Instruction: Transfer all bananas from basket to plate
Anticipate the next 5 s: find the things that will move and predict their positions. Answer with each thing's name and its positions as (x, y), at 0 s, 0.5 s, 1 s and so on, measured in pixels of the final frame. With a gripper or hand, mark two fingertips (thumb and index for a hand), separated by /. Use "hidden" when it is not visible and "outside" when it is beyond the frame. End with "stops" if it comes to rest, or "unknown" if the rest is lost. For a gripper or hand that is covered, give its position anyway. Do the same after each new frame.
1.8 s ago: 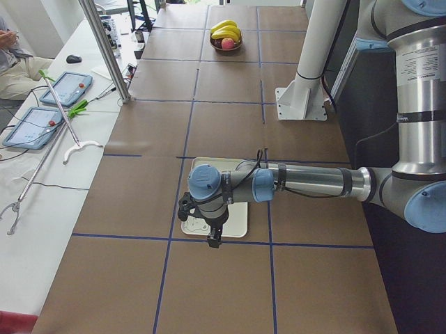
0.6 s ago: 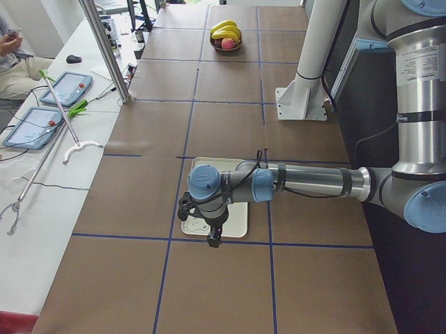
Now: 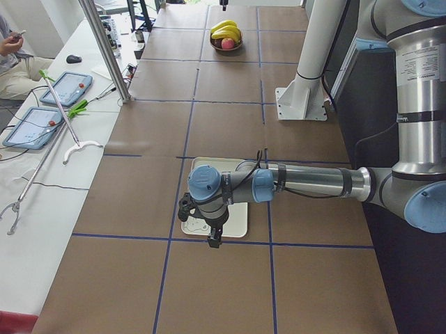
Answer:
yellow banana: (225, 35) (225, 35) (225, 35) (225, 35) (225, 35) (225, 35) (225, 35) (224, 35) (222, 35) (220, 35) (219, 42)
hand on the left: (15, 38)/(22, 40) (16, 41)/(22, 44) (17, 45)/(22, 49) (19, 49)/(25, 54) (23, 54)/(28, 58) (26, 58)/(31, 63) (27, 60)/(32, 65) outside outside outside outside
hand on the right: (15, 33)/(21, 35) (23, 31)/(28, 34) (31, 28)/(34, 33) (42, 26)/(46, 32) (55, 26)/(58, 30) (68, 25)/(71, 29) (73, 25)/(76, 29) (68, 33)/(71, 37) (57, 49)/(59, 54) (45, 66)/(48, 70) (42, 71)/(44, 75)
robot's left gripper: (219, 242)/(225, 217) (219, 242)/(225, 218) (219, 243)/(225, 219) (220, 244)/(225, 219) (220, 244)/(225, 219) (220, 244)/(225, 219) (220, 244)/(225, 219) (220, 244)/(225, 219) (213, 234)/(221, 210) (185, 205)/(196, 183) (183, 178)/(192, 157)
robot's right gripper: (223, 11)/(221, 6) (224, 22)/(224, 15) (229, 32)/(229, 25) (231, 37)/(231, 30) (232, 39)/(232, 33) (232, 39)/(232, 34) (232, 39)/(232, 35) (232, 38)/(232, 35) (231, 37)/(230, 34) (224, 41)/(223, 39) (223, 49)/(222, 48)

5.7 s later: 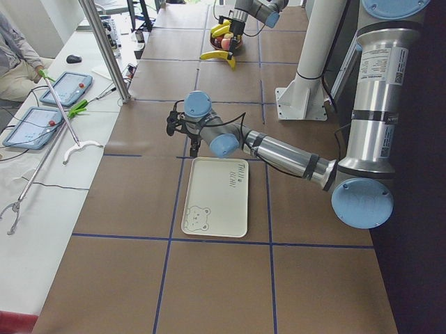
yellow banana: (218, 56) (225, 66) (226, 71) (226, 72) (225, 72) (225, 72) (225, 72) (225, 74) (226, 83) (223, 106) (216, 141)
hand on the right: (42, 71)/(44, 75) (42, 71)/(44, 75) (42, 71)/(44, 75) (43, 71)/(45, 75) (42, 69)/(44, 73) (21, 33)/(19, 33) (8, 9)/(5, 5) (11, 7)/(8, 3) (8, 9)/(4, 6) stops
robot's left gripper: (196, 146)/(199, 126) (200, 113)/(201, 93) (208, 89)/(209, 70) (214, 80)/(213, 61) (219, 80)/(217, 61) (220, 79)/(219, 64) (220, 75)/(219, 68) (220, 76)/(219, 69) (219, 81)/(218, 75) (212, 107)/(211, 102) (209, 145)/(206, 139)
robot's right gripper: (229, 60)/(229, 60) (236, 69)/(234, 70) (235, 74)/(234, 75) (234, 76)/(233, 78) (235, 76)/(233, 78) (235, 76)/(234, 78) (235, 76)/(234, 78) (235, 73)/(234, 77) (235, 71)/(234, 76) (234, 68)/(234, 71) (227, 66)/(227, 65)

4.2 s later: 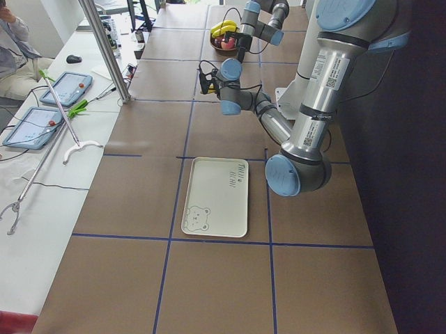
yellow banana: (226, 87) (220, 123) (213, 158) (208, 190) (207, 205) (206, 217) stops
hand on the left: outside outside outside outside outside outside outside outside (16, 41)/(20, 45) (24, 49)/(29, 53) (33, 57)/(38, 61)
robot's left gripper: (216, 92)/(215, 86) (210, 125)/(207, 119) (209, 162)/(205, 157) (201, 195)/(199, 189) (199, 217)/(197, 211) (202, 221)/(199, 213) (206, 216)/(201, 195) (199, 187)/(198, 165) (198, 180)/(198, 158) stops
robot's right gripper: (235, 70)/(234, 74) (230, 67)/(230, 68) (226, 65)/(226, 62) (224, 52)/(223, 47) (223, 43)/(221, 38) (223, 43)/(221, 38) (223, 41)/(221, 36) (228, 33)/(224, 26) (234, 28)/(230, 21) stops

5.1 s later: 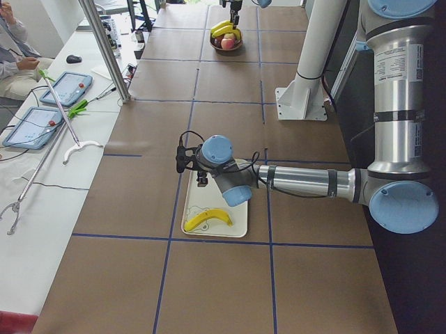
yellow banana: (226, 31) (226, 31) (226, 31) (226, 31) (225, 30) (223, 30) (221, 31) (218, 45) (214, 59) (213, 66) (214, 69)
hand on the left: (34, 58)/(39, 62) (36, 65)/(41, 70) (38, 70)/(42, 75) stops
hand on the right: (5, 9)/(3, 3) (5, 8)/(3, 3) (5, 8)/(3, 3) (5, 9)/(3, 4) (5, 10)/(3, 5) (6, 10)/(4, 5) (6, 11)/(4, 6) (7, 12)/(5, 7) (8, 13)/(5, 9) (8, 18)/(4, 15) (7, 19)/(3, 17)
robot's left gripper: (199, 179)/(199, 157) (199, 180)/(200, 158) (200, 180)/(200, 158) (200, 180)/(200, 158) (200, 181)/(200, 159) (200, 181)/(200, 159) (198, 177)/(199, 155) (196, 155)/(198, 134) (202, 127)/(203, 108) (200, 105)/(200, 86) (207, 85)/(205, 67)
robot's right gripper: (233, 30)/(230, 24) (234, 33)/(232, 27) (234, 34)/(232, 28) (234, 35)/(232, 30) (233, 34)/(232, 31) (233, 32)/(231, 29) (228, 34)/(226, 32) (224, 48)/(223, 47) (222, 61)/(221, 60) (221, 69)/(220, 69) (221, 74)/(221, 73)

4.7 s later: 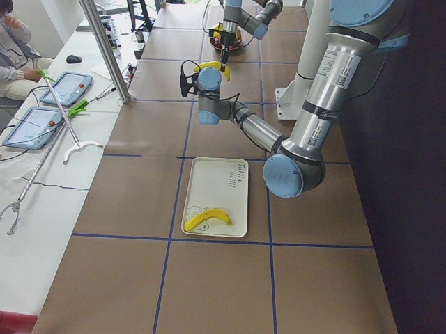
yellow banana: (213, 68) (214, 70) (215, 72) (217, 73) (219, 73) (219, 80) (217, 93) (215, 106) (211, 137) (208, 176) (207, 196)
hand on the right: (8, 19)/(4, 17) (7, 19)/(3, 16) (5, 18)/(1, 15) (5, 24)/(1, 22) (5, 32)/(1, 33) (5, 33)/(1, 34) (5, 27)/(1, 26) (4, 21)/(1, 18) (4, 20)/(0, 16) (4, 16)/(1, 12) (5, 15)/(2, 11)
robot's left gripper: (201, 98)/(200, 79) (210, 82)/(208, 63) (214, 79)/(212, 61) (214, 79)/(213, 64) (214, 77)/(213, 69) (213, 78)/(213, 70) (213, 89)/(212, 81) (210, 114)/(207, 108) (205, 148)/(201, 141) (204, 184)/(200, 177) (203, 203)/(199, 196)
robot's right gripper: (221, 71)/(220, 70) (221, 75)/(221, 75) (223, 76)/(223, 76) (225, 77)/(224, 77) (225, 78)/(225, 78) (226, 75)/(225, 75) (229, 67)/(228, 68) (222, 53)/(223, 54) (219, 47)/(218, 44) (220, 37)/(218, 33) (222, 33)/(219, 29)

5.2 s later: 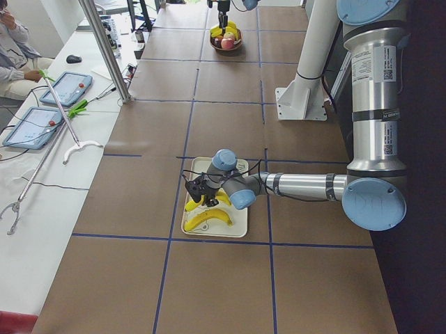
robot's left gripper: (203, 204)/(199, 197) (205, 199)/(196, 182) (200, 185)/(193, 165) (203, 173)/(199, 153) (204, 171)/(200, 151) (204, 170)/(200, 150) (204, 170)/(200, 150) (204, 171)/(200, 151) (204, 170)/(200, 150) (205, 165)/(202, 144) (205, 136)/(205, 117)
robot's right gripper: (222, 33)/(219, 29) (223, 33)/(220, 29) (225, 31)/(222, 26) (229, 24)/(224, 18) (229, 22)/(224, 16) (229, 26)/(225, 19) (230, 29)/(226, 23) (228, 31)/(225, 26) (228, 30)/(225, 27) (227, 24)/(225, 22) (224, 20)/(223, 19)

